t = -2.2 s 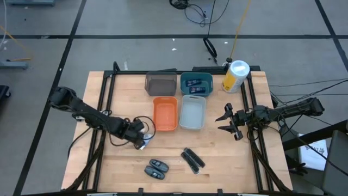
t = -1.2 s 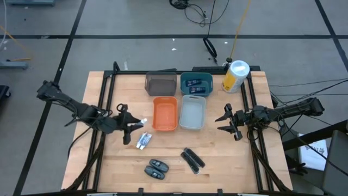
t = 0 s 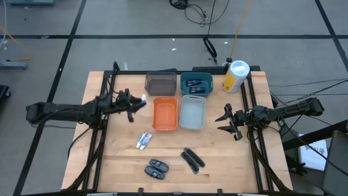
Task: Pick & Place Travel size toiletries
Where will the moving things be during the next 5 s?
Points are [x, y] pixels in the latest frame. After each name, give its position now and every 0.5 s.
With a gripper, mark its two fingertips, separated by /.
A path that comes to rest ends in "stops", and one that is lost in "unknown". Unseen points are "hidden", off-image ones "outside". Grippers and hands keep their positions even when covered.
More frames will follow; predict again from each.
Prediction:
small white and blue toothpaste tube: [142, 100] [146, 89] [150, 77] [158, 75] [160, 81] [160, 83] [160, 85] stops
robot's left gripper: [146, 99]/[147, 102] [143, 83]/[144, 85] [150, 78]/[152, 80] [158, 76]/[160, 78] [159, 83]/[161, 84] [159, 83]/[161, 85] [160, 84]/[162, 86] [158, 80]/[163, 86] [157, 74]/[161, 80] [149, 89]/[150, 94] [141, 108]/[141, 111]
robot's right gripper: [217, 128]/[215, 122] [217, 128]/[215, 122] [217, 128]/[215, 122] [217, 128]/[215, 122] [217, 128]/[215, 122] [217, 128]/[215, 122] [217, 128]/[215, 122] [217, 128]/[215, 122] [217, 128]/[215, 122] [215, 123]/[214, 117] [218, 120]/[218, 114]

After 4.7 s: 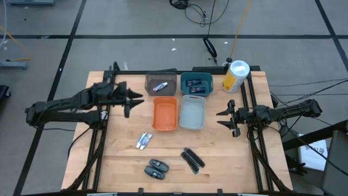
robot's left gripper: [144, 96]/[144, 100] [141, 111]/[141, 115] [141, 126]/[141, 128] [143, 135]/[143, 136] [138, 135]/[142, 139] stops

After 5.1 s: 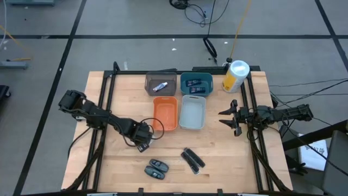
small white and blue toothpaste tube: hidden [144, 141] [144, 141] [144, 141] [145, 140] [145, 137] [144, 123] [140, 115] [142, 116] [142, 107] [140, 95]
robot's left gripper: [139, 137]/[141, 140] [141, 135]/[142, 138] [138, 136]/[141, 141] [138, 137]/[142, 141] [140, 138]/[140, 138] [143, 136]/[143, 136] [145, 124]/[145, 124] [143, 117]/[143, 117] [146, 118]/[146, 118] [147, 108]/[147, 108] [144, 92]/[144, 92]

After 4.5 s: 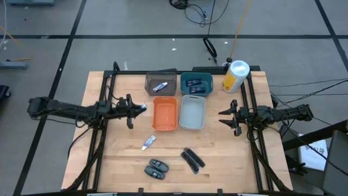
small white and blue toothpaste tube: [142, 107] [140, 95] [139, 83] [151, 79] [163, 75] [164, 82] [164, 82] [167, 85] stops
robot's left gripper: [147, 108]/[147, 108] [144, 92]/[144, 92] [143, 83]/[143, 83] [149, 77]/[149, 77] [162, 78]/[162, 78] [163, 84]/[163, 84] [164, 85]/[164, 85] [163, 84]/[166, 86] [161, 82]/[164, 86] [148, 89]/[150, 94] [139, 114]/[141, 119]

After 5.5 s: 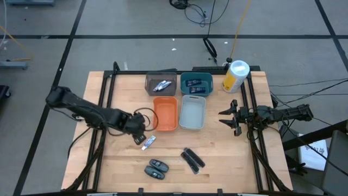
small white and blue toothpaste tube: [148, 143] [148, 143] [148, 143] hidden hidden [146, 122] [143, 118] [139, 110] [135, 103] [131, 96] [126, 89]
robot's left gripper: [139, 128]/[142, 132] [147, 137]/[150, 142] [146, 139]/[149, 143] [143, 136]/[146, 141] [146, 138]/[146, 138] [150, 124]/[150, 125] [147, 119]/[147, 119] [145, 110]/[145, 110] [141, 101]/[141, 101] [136, 98]/[136, 98] [129, 87]/[129, 88]

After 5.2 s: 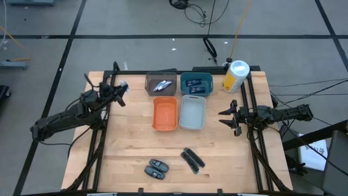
small white and blue toothpaste tube: [124, 86] [129, 84] [137, 75] [147, 71] [153, 75] [154, 78] [154, 81] [154, 83] stops
robot's left gripper: [128, 84]/[128, 84] [135, 87]/[135, 87] [139, 77]/[139, 77] [150, 73]/[150, 73] [154, 78]/[154, 78] [156, 80]/[156, 80] [155, 80]/[157, 80] [153, 79]/[157, 82] [157, 90]/[159, 95] [155, 115]/[155, 121] [159, 152]/[158, 159]

